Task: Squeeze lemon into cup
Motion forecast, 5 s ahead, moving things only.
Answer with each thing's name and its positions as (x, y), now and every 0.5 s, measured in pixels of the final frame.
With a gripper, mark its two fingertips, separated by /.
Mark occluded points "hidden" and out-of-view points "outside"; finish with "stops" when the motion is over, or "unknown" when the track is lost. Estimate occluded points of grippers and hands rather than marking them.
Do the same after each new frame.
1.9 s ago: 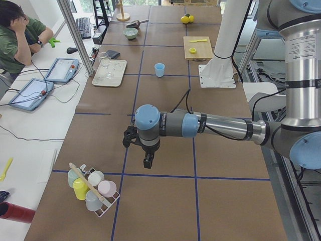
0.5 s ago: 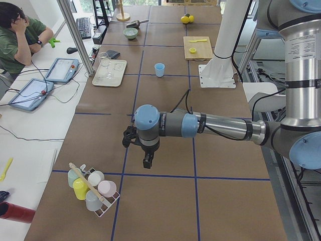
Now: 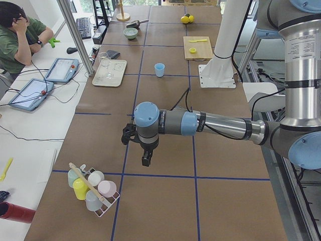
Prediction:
robot's right gripper: (164, 1)/outside (165, 8)/(162, 4) (172, 20)/(169, 16) (181, 32)/(179, 27) (188, 42)/(186, 37) (190, 48)/(189, 42) (192, 51)/(190, 45) (192, 52)/(190, 46) (192, 53)/(191, 47) stops

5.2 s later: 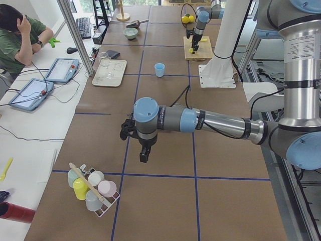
yellow lemon slice: (192, 50) (192, 50) (191, 48) (189, 46) (188, 45) (184, 45) (179, 47) (170, 50) (162, 54) (158, 57) (157, 58)
robot's right gripper: (193, 54)/(192, 49) (193, 53)/(192, 49) (193, 52)/(192, 48) (191, 50)/(190, 47) (189, 48)/(188, 46) (187, 49)/(187, 47) (180, 51)/(180, 48) (167, 56)/(167, 53) (160, 59)/(160, 57) (159, 60)/(160, 58) (158, 62)/(159, 60)

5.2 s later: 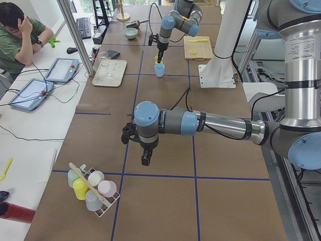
robot's left gripper: (148, 162)/(153, 145) (148, 162)/(153, 145) (148, 163)/(153, 145) (144, 160)/(150, 143) (130, 153)/(138, 138) (110, 134)/(123, 122) (118, 118)/(131, 107) (129, 121)/(136, 108) (136, 129)/(140, 118) (141, 132)/(144, 123) (141, 132)/(144, 124)
robot's right gripper: (158, 63)/(159, 60) (158, 64)/(160, 58) (159, 64)/(160, 57) (152, 55)/(152, 48) (142, 34)/(141, 28) (145, 16)/(142, 11) (156, 4)/outside (160, 2)/outside stops

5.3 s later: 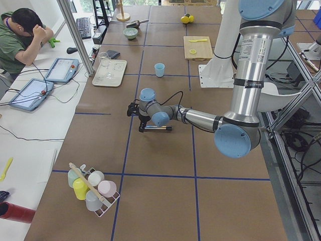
metal muddler with black tip: (155, 128) (155, 128) (155, 127) (152, 120) (147, 105) (139, 82) (140, 64) (148, 51) (154, 46) (156, 51) (157, 55)
robot's left gripper: (142, 132)/(145, 124) (143, 132)/(146, 125) (144, 130)/(146, 125) (144, 123)/(145, 120) (132, 101)/(135, 99) (127, 73)/(130, 71) (134, 51)/(138, 49) (145, 35)/(148, 34) (150, 37)/(154, 36) (153, 42)/(157, 40) (153, 46)/(156, 45)

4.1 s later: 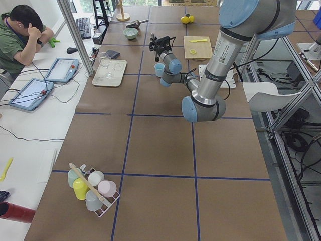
metal muddler with black tip: (155, 48) (156, 51) (157, 56) (158, 59) (158, 54) (154, 57) (151, 60) (148, 64) (150, 81) (153, 99) (155, 115)
robot's left gripper: (151, 39)/(155, 37) (153, 42)/(157, 41) (153, 47)/(157, 45) (156, 53)/(159, 51) (155, 45)/(158, 44) (149, 39)/(153, 38) (146, 44)/(149, 42) (139, 58)/(141, 56) (140, 81)/(141, 78) (144, 101)/(145, 98) (144, 117)/(145, 114)

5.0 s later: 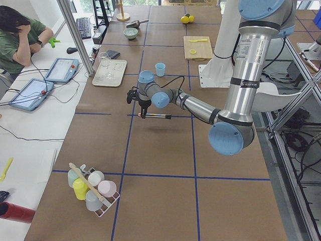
metal muddler with black tip: (154, 116) (154, 119) (153, 123) (155, 123) (156, 123) (156, 124) hidden hidden hidden hidden hidden
robot's left gripper: (144, 118)/(144, 115) (143, 123)/(143, 120) (142, 125)/(143, 122) (144, 125)/(145, 122) (146, 127)/(147, 123) (144, 127)/(147, 117) (131, 127)/(136, 116) (113, 152)/(124, 140) (131, 173)/(138, 157) (142, 176)/(146, 158) (140, 175)/(145, 157)

